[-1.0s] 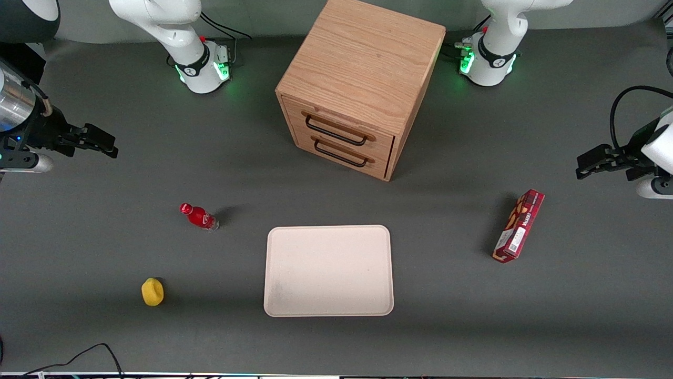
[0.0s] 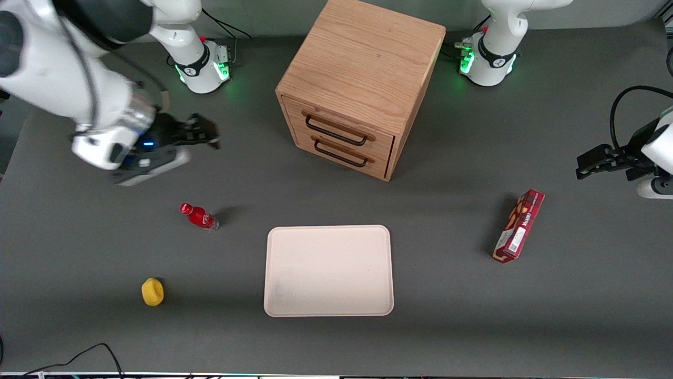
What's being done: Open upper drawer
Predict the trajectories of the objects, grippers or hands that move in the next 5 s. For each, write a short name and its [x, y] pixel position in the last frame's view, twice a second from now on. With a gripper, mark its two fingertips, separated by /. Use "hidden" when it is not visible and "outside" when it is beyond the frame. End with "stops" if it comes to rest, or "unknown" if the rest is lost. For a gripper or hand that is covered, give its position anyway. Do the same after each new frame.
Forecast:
upper wooden drawer: [356, 89] [356, 89] [356, 89] [356, 89] [356, 90] [354, 94] [346, 113] [337, 130] [330, 144] [322, 160] [320, 165]
gripper: [180, 162]/[217, 146] [280, 163]/[303, 133] [313, 161]/[327, 130] [321, 160]/[333, 128] [326, 166]/[337, 136] [324, 174]/[336, 144] [309, 195]/[323, 165] [295, 214]/[311, 185] [282, 229]/[301, 200] [269, 245]/[289, 216] [268, 249]/[290, 220]

